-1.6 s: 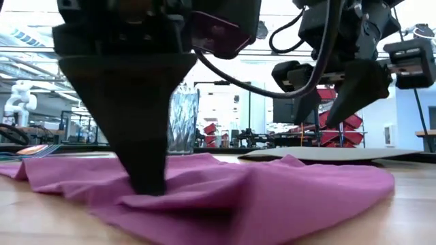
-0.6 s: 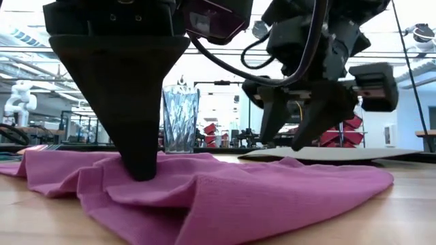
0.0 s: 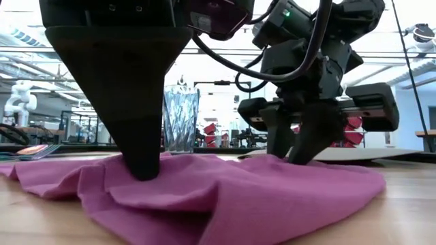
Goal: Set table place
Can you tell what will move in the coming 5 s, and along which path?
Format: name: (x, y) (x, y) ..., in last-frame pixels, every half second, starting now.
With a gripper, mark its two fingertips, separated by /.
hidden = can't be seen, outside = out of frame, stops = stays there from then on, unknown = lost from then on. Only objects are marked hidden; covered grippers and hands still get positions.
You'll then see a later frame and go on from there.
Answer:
magenta cloth napkin: (193, 192) (199, 153) (205, 114) (225, 85) (241, 73) (245, 74) (245, 77) (231, 82) (212, 79) (211, 73) (212, 74)
robot's left gripper: (148, 177)/(148, 177) (139, 172)/(139, 172) (157, 61)/(157, 61) outside outside outside outside (165, 23)/(165, 23) (165, 17)/(165, 17) outside outside
robot's right gripper: (287, 186)/(274, 183) (288, 174)/(288, 173) (299, 98)/(299, 98) (290, 16)/(290, 16) outside outside (284, 26)/(284, 26) (275, 7)/(275, 7) outside outside outside

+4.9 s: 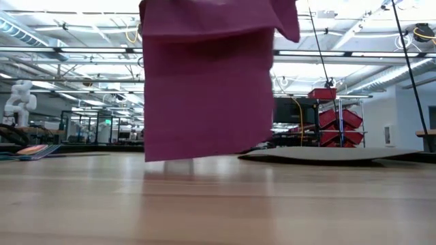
magenta cloth napkin: (211, 73) (217, 75) (222, 76) (226, 97) (231, 118) (235, 139) (228, 139) (233, 150) (232, 157) stops
robot's left gripper: outside outside outside (165, 69)/(165, 69) (176, 91)/(176, 91) (179, 100)/(179, 100) (181, 97)/(181, 97) (163, 133)/(161, 138) (166, 133)/(164, 141) (158, 97)/(158, 105) (151, 42)/(155, 45)
robot's right gripper: outside outside outside (273, 63)/(273, 63) (286, 111)/(286, 111) (289, 119)/(289, 119) (268, 110)/(268, 110) (302, 117)/(294, 119) (321, 114)/(308, 117) (307, 114)/(294, 116) (290, 133)/(279, 130)

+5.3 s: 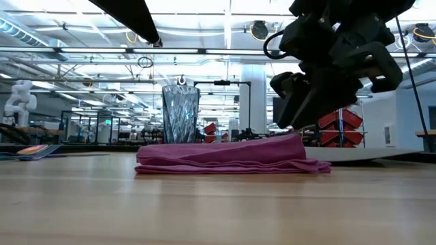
magenta cloth napkin: (232, 157) (232, 159) (229, 155) (258, 162) (258, 162) (258, 162) (258, 163) (258, 163) (253, 164) (258, 163) (271, 164)
robot's left gripper: (151, 40)/(155, 41) (152, 40)/(156, 41) (151, 40)/(155, 41) (153, 41)/(158, 41) (166, 47)/(170, 47) (160, 93)/(164, 94) (200, 119)/(202, 115) (205, 190)/(209, 191) (204, 193)/(207, 195) (178, 209)/(179, 213) (169, 212)/(169, 217)
robot's right gripper: (292, 128)/(280, 127) (291, 166)/(281, 162) (290, 140)/(290, 140) (334, 154)/(334, 154) (329, 132)/(317, 126) (307, 131)/(290, 122) (296, 170)/(280, 159) (290, 169)/(276, 159) (287, 170)/(286, 170) (291, 166)/(291, 166) (317, 153)/(317, 153)

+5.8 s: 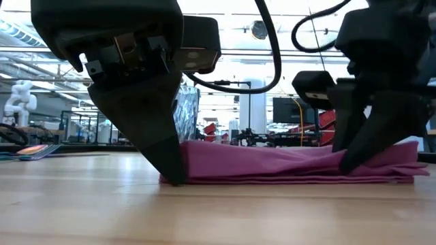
magenta cloth napkin: (292, 164) (264, 159) (242, 158) (237, 166) (183, 168) (103, 166) (78, 163) (78, 163) (74, 162) (71, 160) (65, 159)
robot's left gripper: (162, 211)/(161, 216) (146, 193)/(144, 197) (154, 80)/(154, 69) (170, 130)/(172, 130) (102, 187)/(98, 192) outside (95, 100)/(92, 100) (134, 143)/(131, 144) (95, 184)/(92, 187) (101, 179)/(103, 183) (99, 154)/(102, 158)
robot's right gripper: (341, 168)/(336, 166) (346, 139)/(315, 131) (323, 144)/(305, 138) (317, 177)/(303, 170) (304, 162)/(291, 156) (317, 141)/(302, 137) (329, 140)/(312, 136) (348, 139)/(328, 135) (346, 138)/(326, 133) (347, 137)/(327, 133) (356, 138)/(334, 133)

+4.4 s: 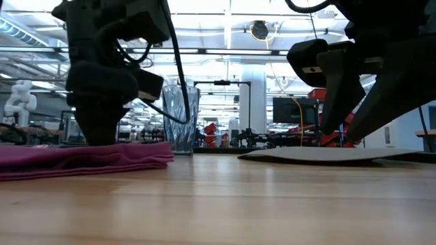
magenta cloth napkin: (72, 161) (66, 159) (61, 157) stops
robot's left gripper: (101, 182)/(102, 185) (105, 156)/(108, 160) (93, 144)/(97, 148) (94, 140)/(97, 142) (69, 118)/(74, 120) outside/(4, 146) outside outside outside outside (47, 126)/(47, 126)
robot's right gripper: (346, 137)/(326, 133) (356, 138)/(334, 133) (357, 137)/(335, 133) (355, 133)/(333, 129) (357, 134)/(334, 129) (377, 135)/(350, 130) (375, 135)/(349, 130) (373, 132)/(347, 128) (369, 126)/(343, 122) stops

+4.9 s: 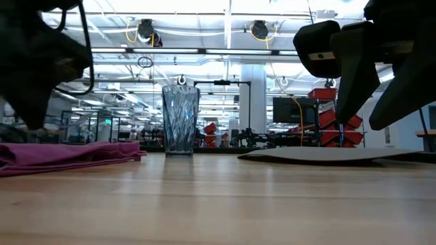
robot's left gripper: (34, 129)/(34, 129) (79, 133)/(79, 133) (78, 147)/(82, 146) (83, 137)/(92, 135) (100, 111)/(107, 108) (157, 34)/(159, 25) (161, 59)/(163, 51) (169, 63)/(170, 53) (171, 60)/(173, 49) (173, 57)/(176, 46) (176, 52)/(179, 41)
robot's right gripper: (368, 125)/(342, 120) (365, 121)/(339, 117) (364, 121)/(338, 116) (368, 121)/(341, 117) (365, 125)/(340, 120) (347, 68)/(337, 69) (410, 127)/(397, 124) (404, 162)/(391, 153) (388, 161)/(374, 147) (374, 169)/(364, 155) (350, 164)/(347, 157)

